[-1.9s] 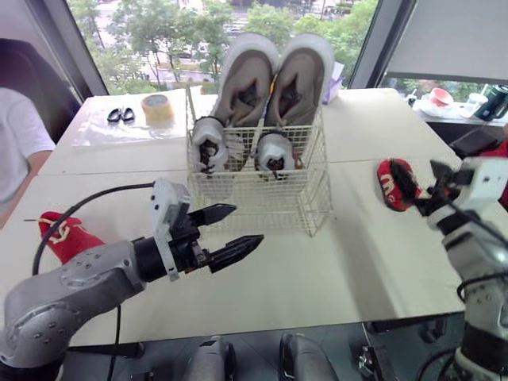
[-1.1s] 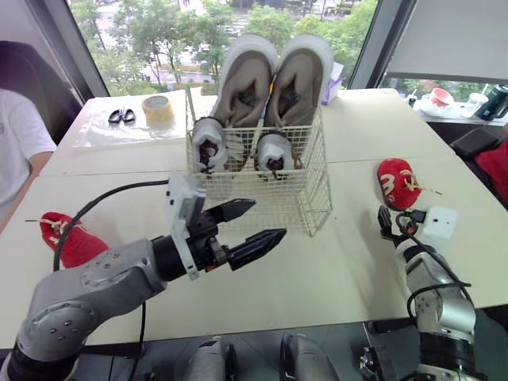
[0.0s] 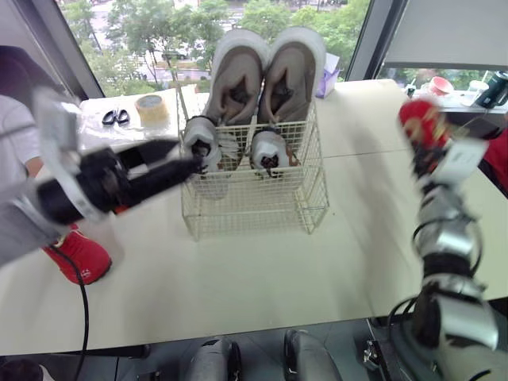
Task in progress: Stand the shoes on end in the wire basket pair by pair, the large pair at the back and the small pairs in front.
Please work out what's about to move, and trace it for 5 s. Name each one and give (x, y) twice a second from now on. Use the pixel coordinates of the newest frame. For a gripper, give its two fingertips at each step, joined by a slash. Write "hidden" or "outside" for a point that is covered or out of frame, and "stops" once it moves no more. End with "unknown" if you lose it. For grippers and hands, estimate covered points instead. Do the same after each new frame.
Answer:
small red shoe: (423, 125) (302, 2) (251, 39) (231, 47) (208, 17) (245, 29) (250, 43) (250, 44) (272, 92) (299, 152) (307, 187)
left gripper: (179, 141)/(203, 161) (138, 21)/(131, 0) (155, 47)/(159, 13) (173, 46)/(182, 30) (157, 6)/(161, 0) (194, 28)/(202, 9) (198, 49)/(206, 34) (206, 90)/(220, 89) (208, 137)/(225, 143) (208, 185)/(229, 197) (204, 209)/(226, 225)
right gripper: (415, 135)/(433, 135) (290, 16)/(317, 0) (259, 69)/(291, 19) (265, 78)/(300, 24) (338, 38)/(351, 31) (319, 16)/(341, 0) (327, 4)/(343, 0) (326, 1)/(335, 0) (318, 58)/(323, 49) (309, 130)/(310, 110) (302, 176)/(302, 148)

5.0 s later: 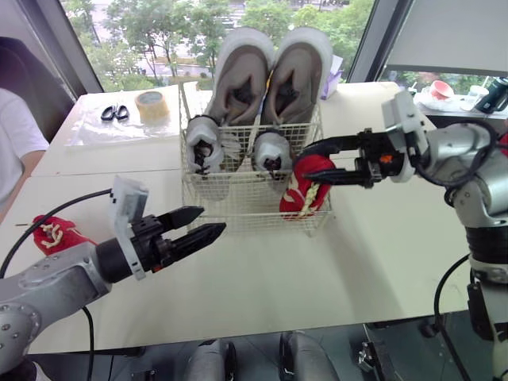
small red shoe: (71, 249) (71, 249) (68, 250) (65, 251) (61, 253) (59, 214) (111, 61) (209, 109) (230, 154) (232, 156) (232, 163)
left gripper: (204, 209)/(226, 225) (168, 188)/(192, 200) (130, 192)/(152, 199) (92, 212)/(108, 212) (53, 232)/(64, 226) (35, 197)/(47, 193) (61, 37)/(80, 52) (172, 70)/(187, 80) (205, 123)/(219, 133) (208, 124)/(221, 137) (211, 134)/(223, 148)
right gripper: (302, 176)/(302, 148) (343, 114)/(337, 74) (351, 114)/(340, 67) (339, 156)/(321, 106) (326, 197)/(301, 145) (321, 204)/(298, 155) (313, 181)/(296, 137) (308, 171)/(297, 132) (305, 164)/(298, 129) (304, 160)/(297, 125) (306, 159)/(300, 124)

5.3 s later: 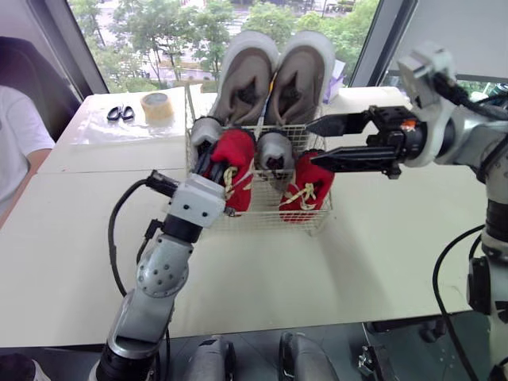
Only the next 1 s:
small red shoe: (231, 172) (225, 183) (213, 183)
left gripper: (212, 148)/(225, 163) (206, 160)/(218, 174) (175, 153)/(201, 180)
right gripper: (310, 160)/(305, 128) (317, 224)/(310, 187) (318, 220)/(315, 185)

